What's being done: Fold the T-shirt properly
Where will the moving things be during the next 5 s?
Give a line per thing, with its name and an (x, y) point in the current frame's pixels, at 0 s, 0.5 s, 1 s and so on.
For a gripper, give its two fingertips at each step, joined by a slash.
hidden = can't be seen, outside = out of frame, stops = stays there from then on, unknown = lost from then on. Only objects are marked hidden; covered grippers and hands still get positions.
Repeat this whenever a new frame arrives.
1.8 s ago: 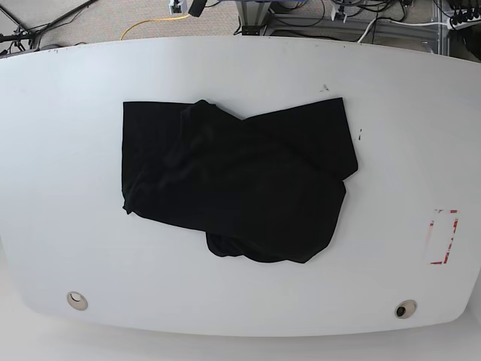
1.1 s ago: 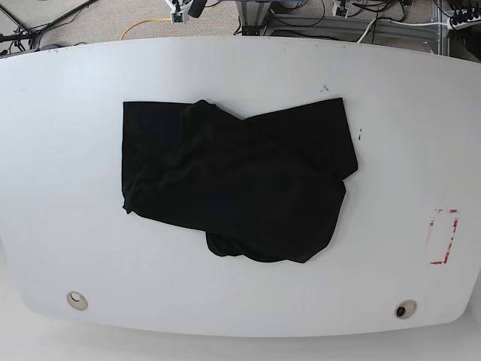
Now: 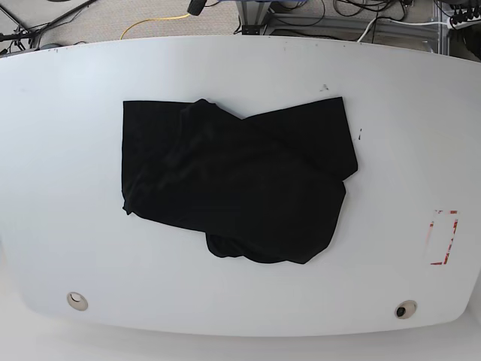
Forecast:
black T-shirt: (240, 174) (240, 174) (240, 174) (240, 174) (240, 175) (240, 175) (241, 174) (243, 175) (244, 176) (243, 177) (232, 180)
robot's left gripper: outside (375, 19)/(355, 10) (383, 50)/(347, 37) (404, 69)/(368, 64) (407, 81)/(371, 76) (410, 92)/(374, 85) (410, 91)/(373, 84) (410, 91)/(373, 84) (409, 102)/(372, 96) (401, 150)/(365, 149) (389, 161)/(354, 158)
robot's right gripper: outside outside (161, 54)/(159, 54) (195, 91)/(183, 93) (204, 115)/(186, 117) (196, 119)/(179, 119) (205, 116)/(187, 117) (217, 114)/(201, 116) (208, 125)/(207, 125) (194, 169)/(192, 170) (161, 226)/(159, 227)

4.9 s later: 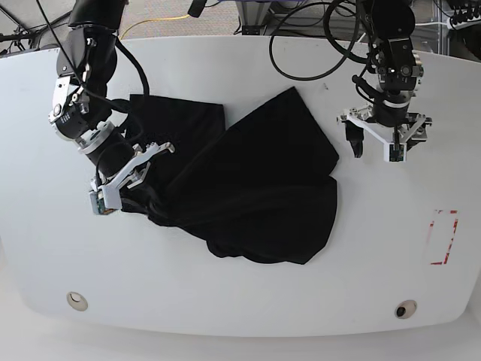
black T-shirt: (236, 178) (192, 203) (159, 222) (160, 232) (171, 242) (173, 247) (171, 249) (165, 248) (156, 249) stops
robot's left gripper: (398, 159)/(363, 160) (355, 143)/(323, 132) (321, 147)/(291, 133) (253, 170)/(225, 154) (251, 183)/(222, 171) (267, 205)/(237, 196) (255, 204)/(242, 199) (248, 194)/(247, 194) (298, 200)/(298, 199) (258, 174)/(234, 161) (252, 191)/(219, 181)
robot's right gripper: (167, 212)/(165, 213) (128, 273)/(126, 274) (91, 321)/(89, 322) (103, 340)/(101, 341) (106, 348)/(104, 349) (105, 348)/(103, 350) (104, 347)/(102, 349) (100, 348)/(98, 349) (71, 357)/(69, 358) (76, 355)/(74, 356) (77, 355)/(75, 356)

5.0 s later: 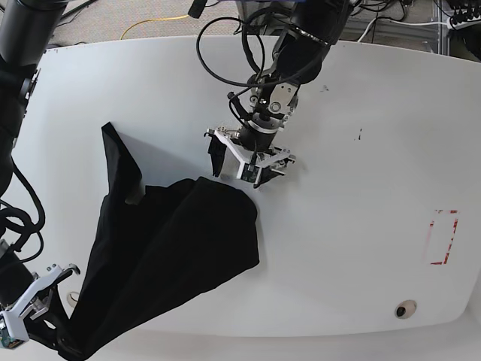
black T-shirt: (157, 247) (156, 249) (153, 257) (158, 259) (177, 259) (206, 269) (207, 287) (155, 279) (151, 276) (171, 275) (212, 275)
robot's left gripper: (252, 191)/(219, 181) (226, 206)/(193, 195) (235, 223)/(205, 216) (232, 236)/(231, 236) (311, 267)/(310, 267) (385, 316)/(384, 316) outside (371, 278)/(353, 275) (306, 226)/(278, 222) (286, 235)/(259, 233) (324, 249)/(296, 250)
robot's right gripper: (77, 355)/(75, 356) (76, 355)/(74, 356) (76, 355)/(74, 356) (76, 355)/(74, 356) outside outside outside outside outside outside outside

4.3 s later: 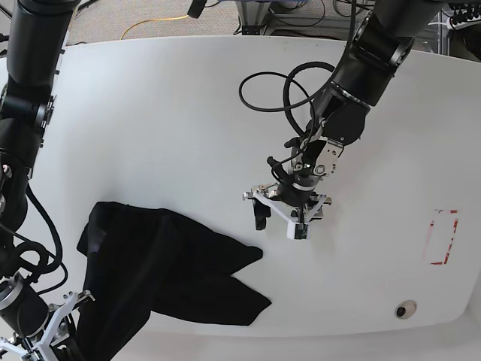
black T-shirt: (154, 275) (195, 275) (237, 275) (278, 275) (253, 257) (219, 238) (212, 236) (214, 234) (215, 233) (215, 235) (216, 239)
robot's left gripper: (290, 236)/(263, 235) (286, 244)/(259, 242) (403, 235)/(376, 239) (446, 208)/(421, 216) (418, 217)/(392, 223) (343, 225)/(316, 225) (335, 233)/(309, 234) (356, 233)/(332, 239) (330, 230)/(307, 236) (314, 233)/(313, 233) (339, 239)/(337, 240)

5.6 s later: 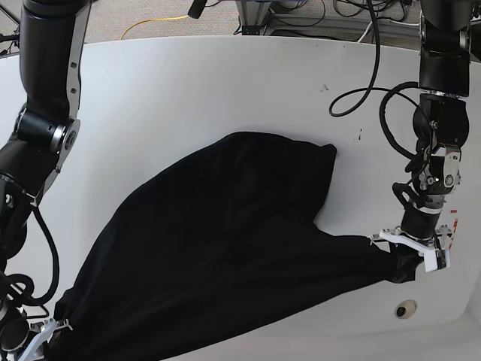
black T-shirt: (221, 253) (267, 308) (263, 325) (222, 292) (241, 219) (248, 187) (247, 176) (247, 173) stops
robot's left gripper: (403, 288)/(402, 288) outside outside (445, 320)/(443, 320) (409, 211)/(408, 211) (402, 138)/(401, 138) (396, 128)/(395, 128) (398, 138)/(397, 138) (400, 147)/(399, 146) (400, 147)/(399, 146) (401, 151)/(400, 151)
robot's right gripper: outside outside outside (38, 338)/(37, 338) (60, 240)/(58, 240) (61, 164)/(60, 164) (82, 127)/(81, 127) (86, 145)/(67, 136) (83, 104)/(72, 94) (96, 97)/(86, 86) (107, 99)/(101, 93)

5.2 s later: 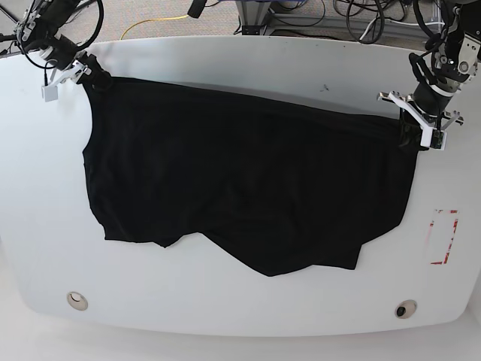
black T-shirt: (243, 171) (243, 178) (237, 206) (246, 267) (247, 310) (285, 315) (278, 304) (266, 304) (266, 300) (249, 274) (230, 243)
robot's left gripper: (404, 152)/(403, 152) (406, 176)/(405, 175) (411, 248)/(410, 248) (452, 346)/(451, 346) outside outside outside outside outside (450, 328)/(448, 328) (406, 242)/(405, 241)
robot's right gripper: (106, 92)/(102, 89) (90, 112)/(89, 112) (67, 193)/(66, 193) (57, 286)/(56, 286) outside outside outside outside outside (56, 316)/(55, 317) (62, 247)/(61, 247)

